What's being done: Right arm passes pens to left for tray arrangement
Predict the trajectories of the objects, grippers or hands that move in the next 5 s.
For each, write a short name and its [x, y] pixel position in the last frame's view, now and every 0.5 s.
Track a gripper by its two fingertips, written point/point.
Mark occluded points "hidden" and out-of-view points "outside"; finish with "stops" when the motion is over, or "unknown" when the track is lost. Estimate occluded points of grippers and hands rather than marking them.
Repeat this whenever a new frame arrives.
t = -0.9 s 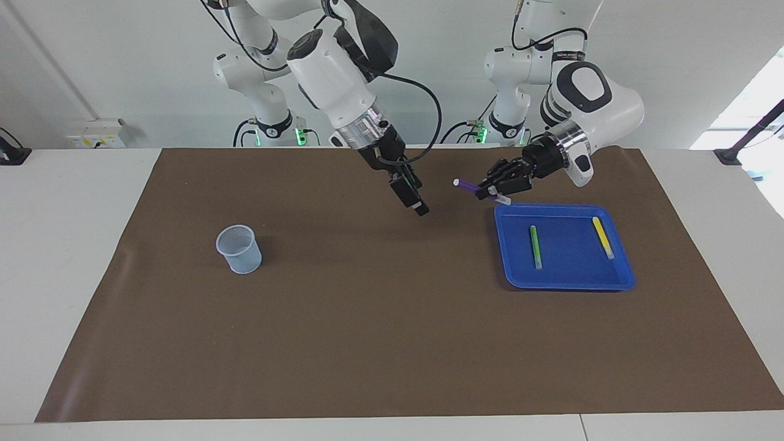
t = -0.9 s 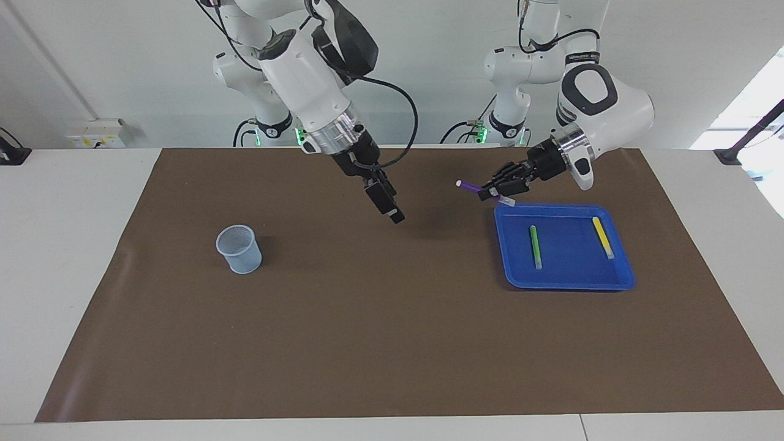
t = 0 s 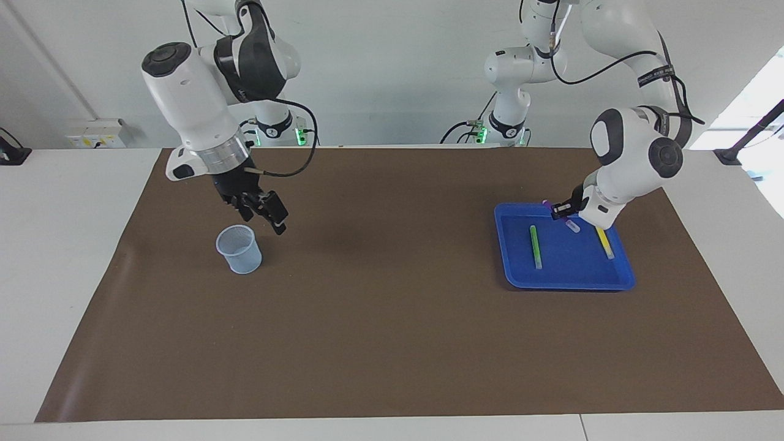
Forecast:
purple pen: [561, 217] [561, 236] stops
robot's left gripper: [554, 217]/[560, 216] [558, 238]/[563, 237] [556, 240]/[567, 238] [554, 246]/[585, 239] [597, 241]/[628, 236] [587, 243]/[617, 239] [581, 243]/[611, 240] [585, 242]/[615, 239] [610, 210]/[645, 204] [597, 163]/[635, 157] [588, 160]/[625, 156]
robot's right gripper: [253, 220]/[283, 232] [199, 212]/[238, 219] [194, 187]/[234, 194] [191, 174]/[233, 179] [189, 163]/[232, 168] [179, 159]/[222, 163] [175, 156]/[219, 160] [173, 151]/[218, 155] stops

